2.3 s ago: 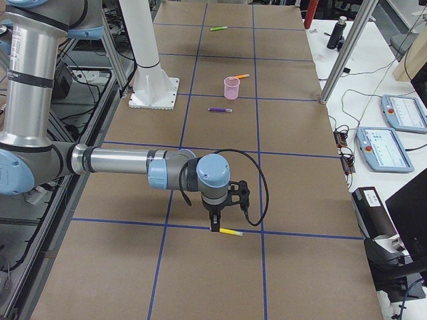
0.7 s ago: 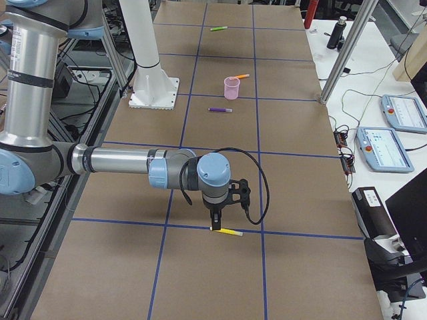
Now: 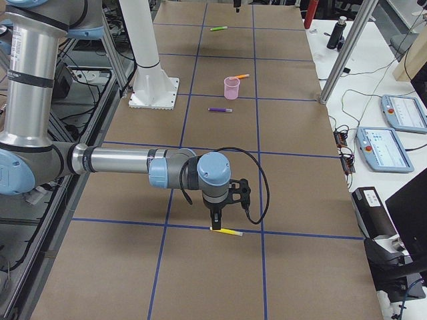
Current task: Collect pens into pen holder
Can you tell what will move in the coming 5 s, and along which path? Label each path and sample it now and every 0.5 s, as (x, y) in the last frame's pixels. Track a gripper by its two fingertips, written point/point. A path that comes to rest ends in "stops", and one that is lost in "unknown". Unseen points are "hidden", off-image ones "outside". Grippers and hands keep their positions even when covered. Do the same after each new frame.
robot's left gripper: (235, 10)/(237, 15) (226, 14)/(229, 19) (223, 21)/(227, 26) (224, 25)/(227, 30) (224, 26)/(227, 31) (223, 29)/(225, 33) (222, 30)/(224, 34) stops

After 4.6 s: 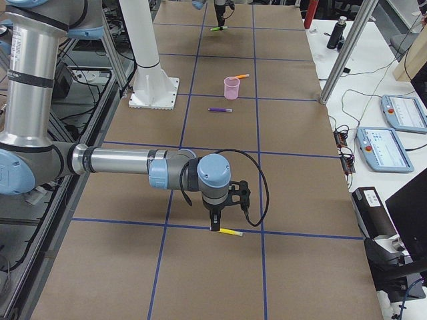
green pen: (219, 29) (219, 29) (219, 29) (219, 28) (221, 28) (228, 26) (242, 21) (256, 17) (260, 20) (258, 28) (255, 35)
robot's left gripper: (220, 29)/(221, 32) (220, 30)/(221, 32) (221, 30)/(222, 32) (221, 30)/(221, 32) (222, 30)/(222, 31) (230, 30)/(230, 30) (247, 27)/(247, 27) (261, 18)/(262, 19) (266, 15)/(267, 15) (263, 23)/(265, 23) (256, 37)/(257, 37)
robot's right gripper: (215, 201)/(216, 225) (215, 202)/(215, 226) (214, 202)/(215, 227) (214, 203)/(215, 227) (215, 202)/(215, 227) (213, 207)/(213, 231) (212, 209)/(212, 233) (226, 213)/(226, 238) (236, 218)/(236, 241) (235, 223)/(235, 246) (232, 221)/(233, 242)

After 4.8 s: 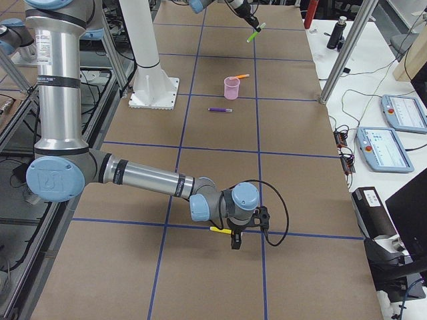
green pen: (256, 33) (253, 39) (251, 44) (250, 45) (250, 45) (250, 46) (250, 46) (250, 47) (248, 50) (247, 55) (245, 63)
yellow pen: (226, 231) (226, 231) (226, 231) (226, 231) (226, 231) (226, 231) (226, 231) (226, 231) (229, 225) (232, 218) (238, 211)
robot's left gripper: (259, 32)/(260, 32) (254, 40)/(255, 41) (253, 43)/(254, 44) (253, 44)/(254, 45) (253, 45)/(254, 46) (252, 45)/(254, 46) (253, 45)/(254, 46) (253, 46)/(254, 46) (252, 47)/(253, 48) (250, 54)/(251, 55) (246, 62)/(247, 63)
robot's right gripper: (233, 222)/(234, 244) (231, 221)/(232, 242) (234, 222)/(235, 242) (237, 222)/(236, 243) (238, 224)/(236, 244) (237, 223)/(235, 241) (236, 228)/(236, 236) (235, 231)/(235, 235) (236, 227)/(236, 231) (243, 215)/(243, 219) (251, 205)/(250, 209)

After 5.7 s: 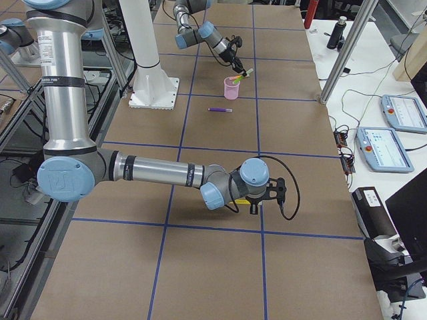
green pen: (242, 76) (242, 76) (239, 79) (236, 82) (232, 85) hidden hidden hidden hidden hidden hidden
yellow pen: (246, 202) (246, 201) (246, 198) (247, 194) (247, 190) (253, 163) (259, 133) (262, 125) (263, 116) (261, 105) (259, 94)
robot's left gripper: (246, 75)/(246, 76) (246, 76)/(245, 77) (244, 76)/(244, 77) (243, 77)/(243, 78) (241, 73)/(241, 77) (239, 67)/(237, 74) (243, 59)/(244, 67) (244, 63)/(249, 71) (244, 69)/(249, 77) (244, 71)/(249, 79) (243, 72)/(248, 80)
robot's right gripper: (254, 201)/(254, 205) (254, 200)/(254, 204) (255, 199)/(255, 203) (255, 198)/(254, 202) (256, 190)/(256, 194) (262, 157)/(263, 161) (268, 130)/(269, 134) (271, 120)/(272, 124) (274, 111)/(275, 114) (271, 101)/(272, 104) (266, 89)/(267, 92)

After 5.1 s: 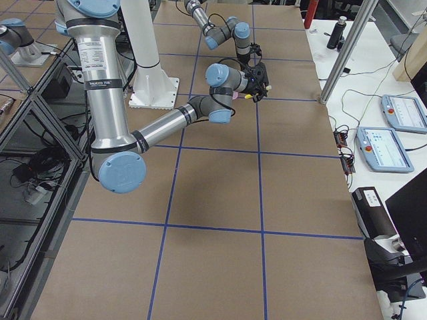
yellow pen: (258, 93) (255, 88) (251, 85) (250, 83) (249, 81) (249, 78) (245, 77) (242, 76) (239, 77) (237, 79) (235, 81)
robot's left gripper: (243, 72)/(247, 80) (242, 74)/(246, 81) (243, 76)/(245, 80) (243, 77)/(244, 80) (243, 77)/(244, 79) (248, 70)/(249, 71) (253, 61)/(254, 62) (254, 59)/(255, 60) stops
robot's right gripper: (266, 88)/(266, 92) (262, 83)/(263, 86) (258, 80)/(259, 83) (257, 78)/(258, 81) (258, 75)/(259, 78) (256, 72)/(257, 75) (256, 66)/(256, 70) (252, 69)/(253, 71) (245, 72)/(245, 75) stops

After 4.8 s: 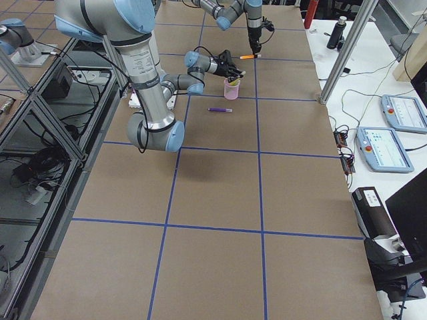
yellow pen: (236, 80) (234, 83) (233, 86) (232, 89) hidden hidden hidden hidden hidden hidden hidden
orange pen: (250, 57) (251, 54) (252, 50) (252, 47) (248, 54) (244, 61) (243, 66) (246, 69) hidden hidden hidden
robot's left gripper: (255, 58)/(256, 59) (255, 57)/(256, 58) (258, 49)/(259, 49) (258, 48)/(258, 48) (246, 60)/(246, 60) (245, 64)/(245, 65) (249, 66)/(248, 66) (252, 69)/(252, 69) (250, 72)/(250, 72) (246, 75)/(246, 75) (245, 75)/(245, 75)
robot's right gripper: (242, 74)/(243, 77) (241, 68)/(243, 78) (239, 64)/(242, 77) (241, 76)/(242, 89) (240, 89)/(239, 102) (237, 95)/(233, 107) (236, 95)/(232, 107) (236, 94)/(232, 106) (236, 93)/(232, 105) (235, 93)/(230, 104) (233, 94)/(228, 105)

